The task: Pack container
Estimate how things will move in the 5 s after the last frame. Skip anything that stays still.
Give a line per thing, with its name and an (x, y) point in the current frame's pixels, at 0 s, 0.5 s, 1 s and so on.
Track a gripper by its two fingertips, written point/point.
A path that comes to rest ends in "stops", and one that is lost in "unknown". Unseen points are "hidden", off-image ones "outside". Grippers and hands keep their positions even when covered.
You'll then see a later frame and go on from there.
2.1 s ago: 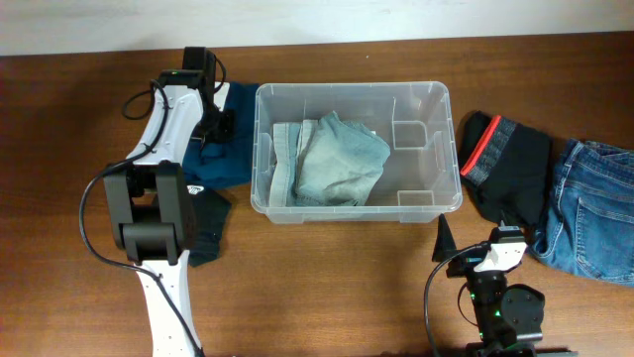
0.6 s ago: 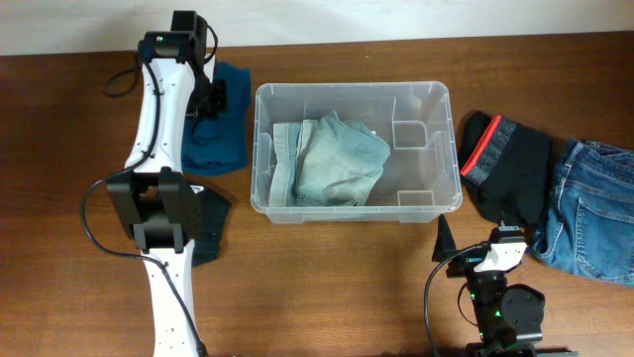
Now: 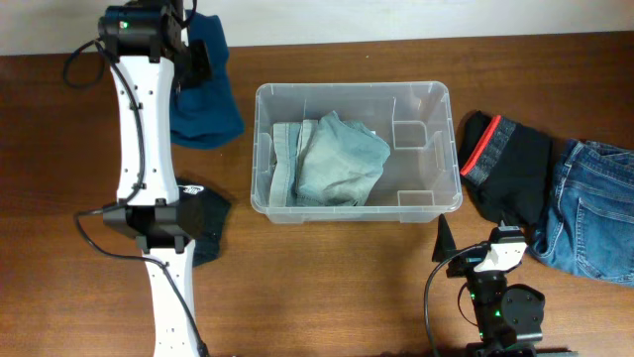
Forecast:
dark blue folded garment: (203, 84) (284, 92) (359, 101) (394, 125) (392, 139) (392, 150) stops
robot's left gripper: (192, 80)/(198, 78) (281, 87)/(288, 86) (367, 96)/(374, 96) (396, 121)/(403, 121) (398, 129)/(405, 129) (402, 141)/(408, 141) (401, 155)/(407, 155) (401, 157)/(407, 157) (385, 136)/(420, 137) (387, 129)/(387, 129) (383, 144)/(383, 144)

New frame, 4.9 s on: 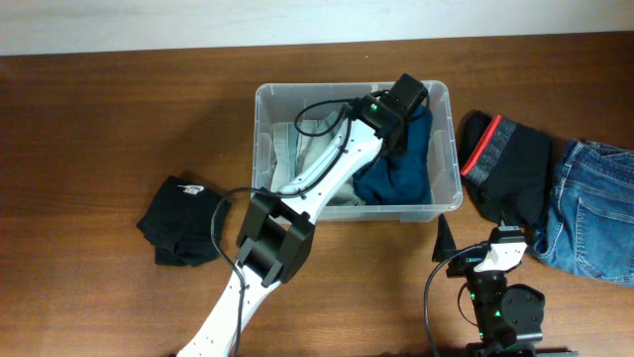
robot's left gripper: (383, 144)/(383, 144) (378, 140)/(378, 140) (377, 161)/(377, 161) (379, 184)/(379, 184) (385, 163)/(385, 163) (402, 125)/(402, 125) (401, 139)/(401, 139) (396, 135)/(396, 135) (396, 168)/(396, 168) (399, 172)/(399, 172) (371, 174)/(371, 174)

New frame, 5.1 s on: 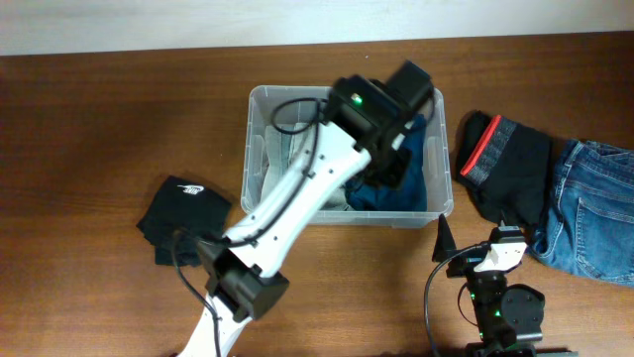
robot's left gripper: (383, 185)/(383, 185) (395, 223)/(395, 223) (398, 226)/(398, 226) (411, 216)/(411, 216) (373, 175)/(373, 175) (167, 137)/(219, 124) (149, 156)/(201, 141) (136, 200)/(190, 182) (149, 204)/(198, 195) (169, 217)/(213, 216) (169, 219)/(213, 218)

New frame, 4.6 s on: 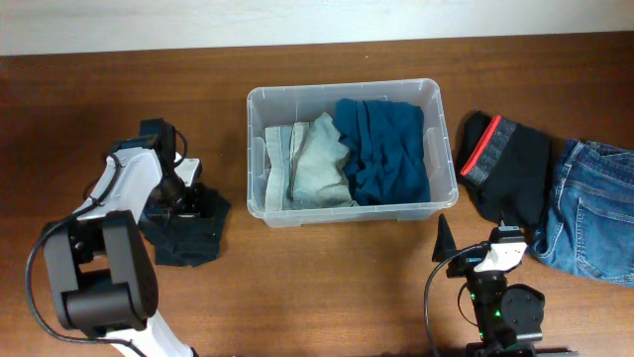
black garment with white logo: (185, 222) (184, 222) (183, 222) (180, 221) (176, 219) (179, 177) (236, 130) (282, 127) (298, 144) (310, 158) (311, 155)
robot's left gripper: (170, 217)/(214, 216) (169, 219)/(213, 218) (169, 220)/(208, 220) (171, 220)/(199, 221) (180, 219)/(184, 219) (186, 190)/(193, 188) (231, 112)/(240, 110) (299, 126)/(309, 126) (304, 143)/(313, 143) (301, 156)/(319, 156) (299, 153)/(341, 156)

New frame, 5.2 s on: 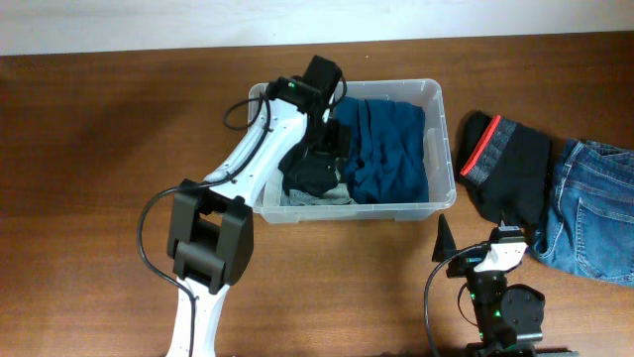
robot's left gripper: (299, 144)/(343, 147) (308, 123)/(316, 124) (310, 139)/(310, 139) (313, 146)/(313, 146) (209, 89)/(250, 86) (112, 108)/(172, 91) stops
robot's right gripper: (441, 217)/(492, 213) (441, 217)/(492, 213) (441, 217)/(492, 213) (441, 217)/(492, 213) (441, 217)/(492, 213) (441, 217)/(492, 213) (438, 218)/(488, 213) (475, 221)/(538, 217) (479, 168)/(544, 168) (534, 140)/(596, 157) (531, 137)/(582, 157)

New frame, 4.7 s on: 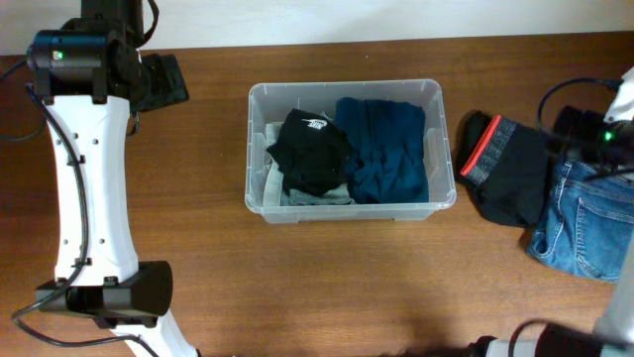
black garment with red waistband: (506, 168) (506, 168) (506, 168) (504, 168) (503, 168) (502, 167) (501, 178) (515, 163) (498, 130) (432, 97) (391, 102)
robot's right gripper: (545, 137)/(604, 157) (526, 137)/(574, 155) (507, 153)/(550, 171) (488, 162)/(527, 180) (486, 163)/(525, 182) (498, 171)/(508, 176) (504, 182)/(505, 182) (522, 160)/(522, 160) (498, 127)/(499, 127) (412, 87)/(413, 87) (380, 104)/(380, 104)

